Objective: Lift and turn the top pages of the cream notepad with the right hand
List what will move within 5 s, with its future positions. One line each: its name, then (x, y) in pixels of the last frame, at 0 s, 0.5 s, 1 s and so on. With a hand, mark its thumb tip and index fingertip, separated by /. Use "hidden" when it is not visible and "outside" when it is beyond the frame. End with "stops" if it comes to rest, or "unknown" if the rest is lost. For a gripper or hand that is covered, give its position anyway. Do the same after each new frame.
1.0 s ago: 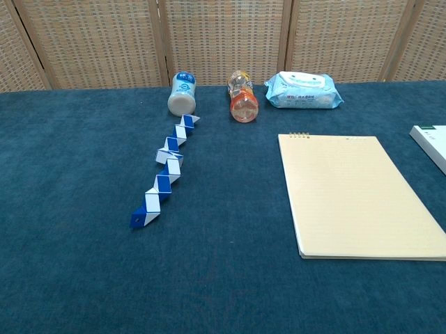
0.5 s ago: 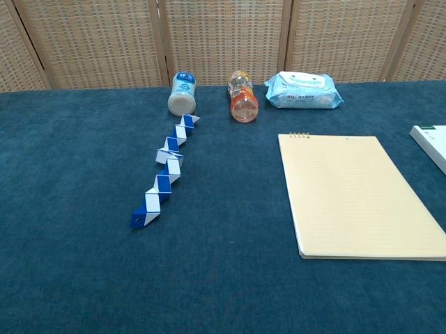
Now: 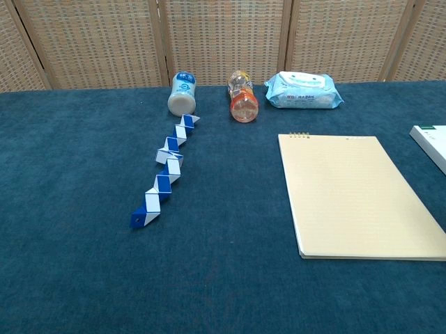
cream notepad: (355, 201) (355, 201) (355, 201) (355, 201) (355, 201) (354, 199) (343, 186) (332, 175) (321, 168) (321, 169) (326, 181)
right robot hand: outside (445, 271)/(392, 212) (431, 265)/(380, 207) (426, 262)/(377, 205) (423, 261)/(375, 206) (418, 257)/(374, 209) (400, 232)/(361, 184) (384, 214)/(348, 174) (364, 186)/(342, 168) (359, 177)/(348, 166) (367, 184)/(355, 170)

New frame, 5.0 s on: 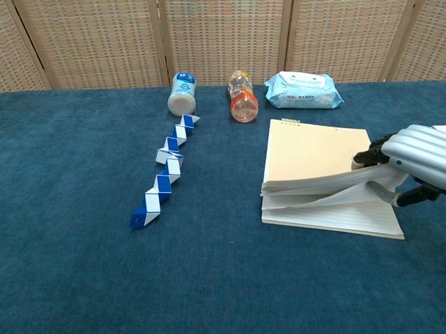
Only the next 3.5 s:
cream notepad: (326, 181) (347, 233) (360, 268) (364, 262) (360, 217) (355, 214) (327, 222) (290, 229)
right robot hand: (367, 184)/(355, 170) (412, 211)/(392, 204) (445, 256)/(430, 242) (437, 200)/(428, 182) (401, 110)/(402, 91) (390, 100)/(390, 86) (374, 112)/(374, 86) (360, 122)/(360, 79)

